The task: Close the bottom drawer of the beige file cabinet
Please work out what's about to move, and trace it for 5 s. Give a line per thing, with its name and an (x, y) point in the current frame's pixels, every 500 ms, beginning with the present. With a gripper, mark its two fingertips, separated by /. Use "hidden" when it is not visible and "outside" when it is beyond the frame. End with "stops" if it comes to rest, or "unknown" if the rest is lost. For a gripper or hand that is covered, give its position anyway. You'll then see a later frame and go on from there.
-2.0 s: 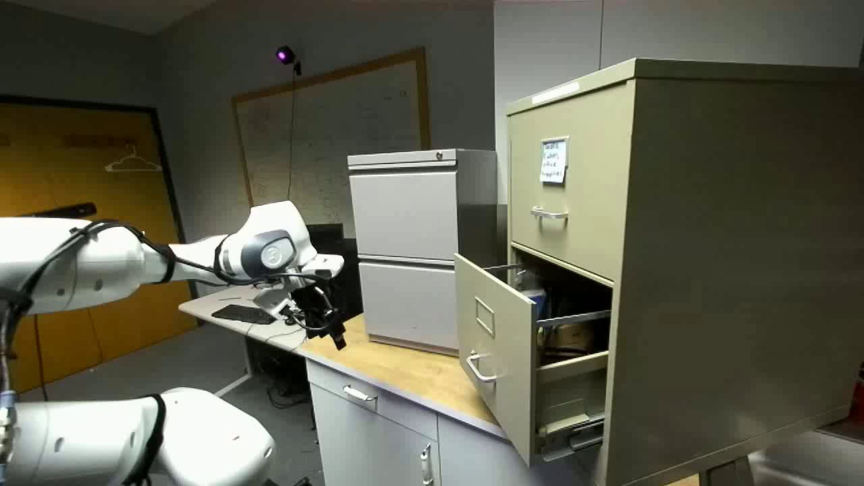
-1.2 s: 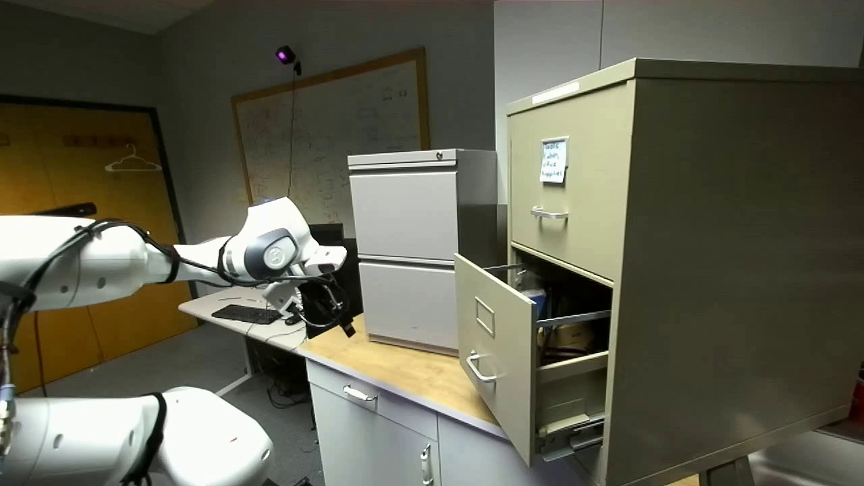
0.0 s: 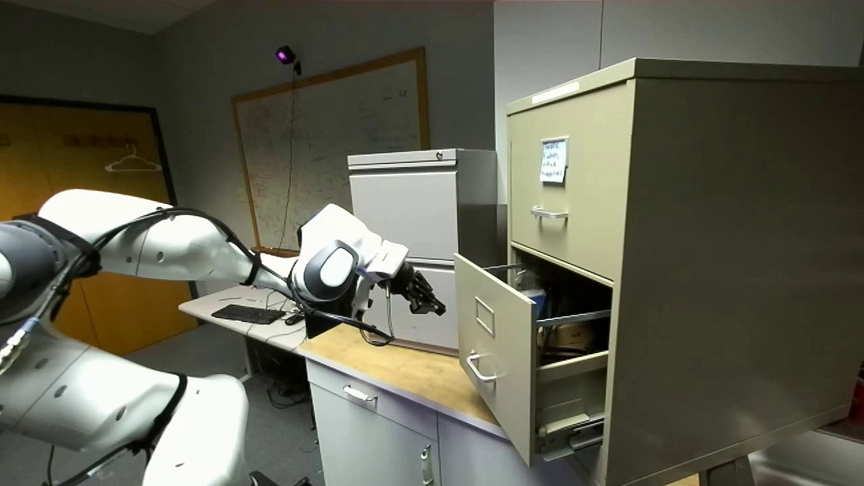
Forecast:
beige file cabinet drawer: (529, 351) (532, 351) (533, 350) (541, 347) stops
gripper: (444, 313)/(444, 311) (469, 322)/(469, 320) (469, 354)/(469, 352) (482, 357)/(483, 355) (495, 354)/(495, 352) (495, 353)/(495, 351) (494, 353)/(495, 351) (480, 294)/(481, 293) (477, 291)/(478, 289) (479, 321)/(480, 319) (497, 326)/(498, 324)

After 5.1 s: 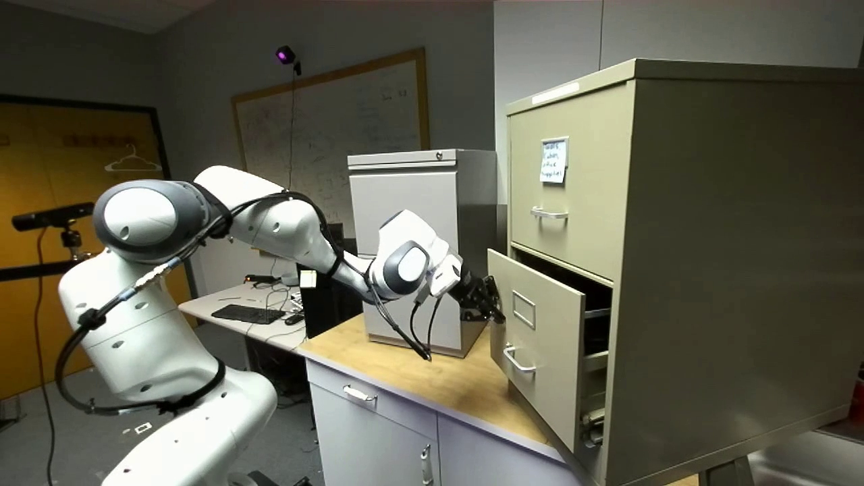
gripper: (503, 324)/(505, 320) (499, 334)/(501, 332) (494, 353)/(495, 350) (493, 351)/(494, 348) (493, 329)/(493, 327) (507, 314)/(508, 311) (484, 295)/(484, 292) (459, 293)/(460, 290) (479, 312)/(480, 309) (503, 347)/(504, 344) (512, 345)/(513, 343)

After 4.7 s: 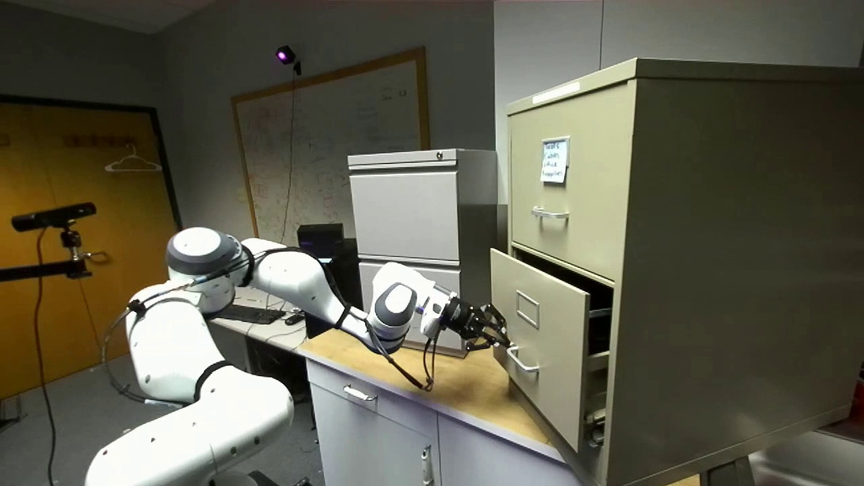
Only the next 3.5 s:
gripper: (511, 347)/(512, 344) (511, 343)/(512, 340) (511, 339)/(513, 337) (512, 331)/(513, 329) (511, 318)/(512, 316) (517, 316)/(518, 313) stops

